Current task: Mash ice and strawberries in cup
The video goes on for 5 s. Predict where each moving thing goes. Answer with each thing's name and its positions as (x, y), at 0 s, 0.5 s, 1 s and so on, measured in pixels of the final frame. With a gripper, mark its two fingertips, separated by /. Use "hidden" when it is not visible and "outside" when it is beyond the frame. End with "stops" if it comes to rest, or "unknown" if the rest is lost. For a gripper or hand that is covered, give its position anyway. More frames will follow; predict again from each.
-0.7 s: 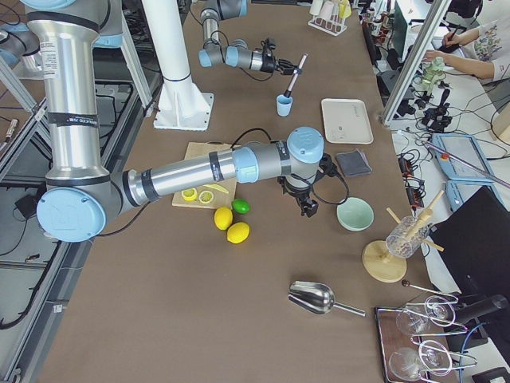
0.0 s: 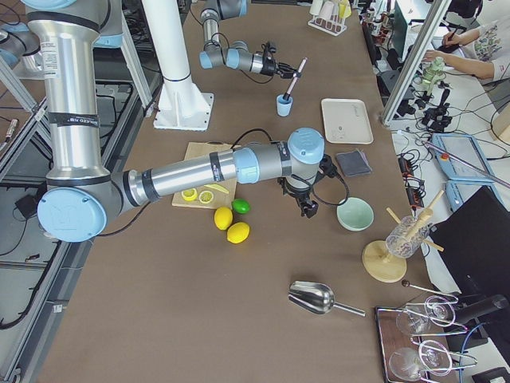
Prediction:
metal muddler with black tip: (295, 80) (297, 74) (299, 67) (303, 56) (310, 41) (297, 35) (296, 42) (297, 47) stops
robot's left gripper: (298, 73)/(299, 76) (295, 79)/(296, 82) (296, 73)/(297, 75) (319, 49)/(321, 50) (315, 42)/(316, 44) (297, 35)/(297, 38) (299, 44)/(299, 46) (298, 52)/(297, 54) (300, 41)/(298, 48) (304, 5)/(304, 10) outside
robot's right gripper: (287, 195)/(303, 214) (286, 193)/(303, 212) (286, 193)/(303, 212) (287, 193)/(303, 212) (286, 192)/(303, 210) (287, 192)/(303, 210) (283, 193)/(300, 212) (281, 196)/(297, 215) (281, 196)/(297, 215) (282, 195)/(298, 215) (283, 184)/(301, 204)

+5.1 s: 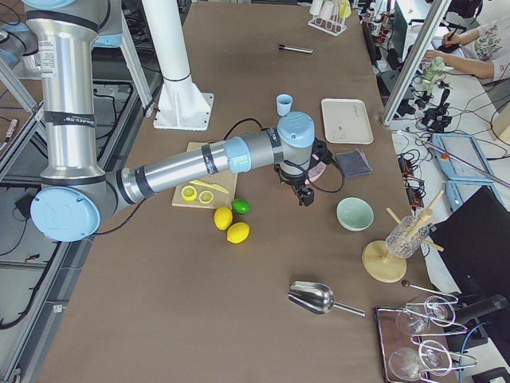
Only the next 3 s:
robot's right gripper: (284, 183)/(302, 203) (284, 205)/(300, 228) (287, 224)/(303, 249) (295, 220)/(311, 243) (294, 221)/(310, 245) stops

